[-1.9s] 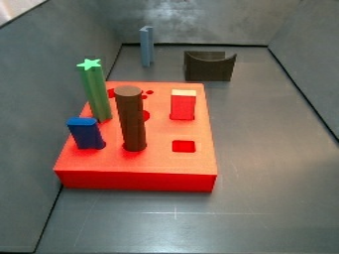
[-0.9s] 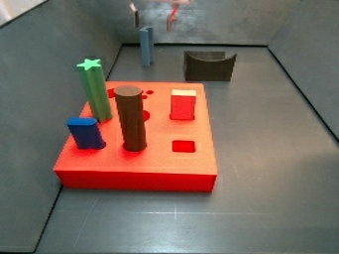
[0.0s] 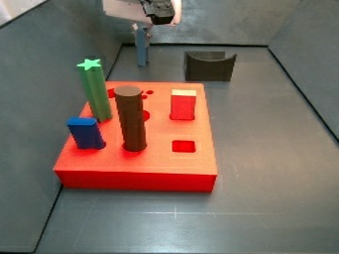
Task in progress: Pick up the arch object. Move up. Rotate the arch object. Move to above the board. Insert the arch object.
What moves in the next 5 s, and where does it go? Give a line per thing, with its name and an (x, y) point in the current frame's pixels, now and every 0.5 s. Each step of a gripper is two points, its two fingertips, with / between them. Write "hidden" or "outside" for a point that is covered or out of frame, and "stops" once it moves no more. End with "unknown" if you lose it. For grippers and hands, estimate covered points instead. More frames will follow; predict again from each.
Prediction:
blue-grey arch peg: (142, 47) (140, 48) (138, 47) (139, 30) (144, 16) (147, 8) (147, 3) (148, 1) (148, 11) (149, 28) (150, 43)
gripper: (149, 47)/(137, 45) (148, 48)/(136, 46) (146, 46)/(134, 44) (146, 30)/(134, 28) (153, 15)/(139, 14) outside outside outside outside (157, 25)/(141, 24) (158, 45)/(143, 44)

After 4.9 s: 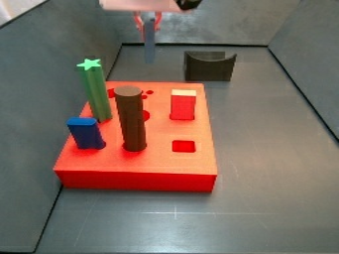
blue-grey arch peg: (149, 41) (151, 51) (151, 58) (151, 58) (151, 58) (151, 58) (151, 58) (151, 58) (151, 58) (151, 58) (152, 47)
gripper: (158, 42)/(143, 42) (164, 57)/(138, 57) (167, 43)/(135, 43) (167, 26)/(132, 25) (165, 28)/(134, 24) (162, 30)/(138, 22) (157, 31)/(142, 21) (151, 32)/(148, 21) (148, 39)/(149, 27) (149, 59)/(150, 45) (152, 51)/(152, 45)

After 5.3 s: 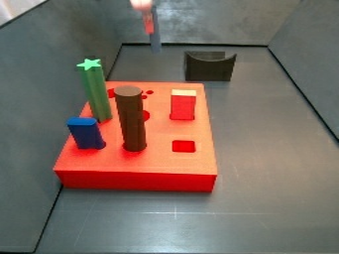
blue-grey arch peg: (154, 29) (153, 9) (154, 2) hidden hidden hidden hidden (175, 1) (182, 21) (189, 46) (188, 67)
gripper: (152, 33)/(152, 27) (150, 5)/(150, 1) outside outside outside outside outside outside (209, 12)/(184, 12) (201, 52)/(179, 51) (199, 67)/(179, 67)

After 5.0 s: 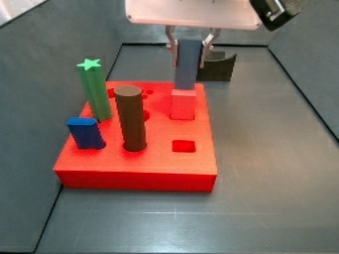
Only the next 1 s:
blue-grey arch peg: (188, 67) (185, 75) (180, 90)
gripper: (199, 67)/(179, 67) (194, 77)/(174, 75) (190, 92)/(171, 91)

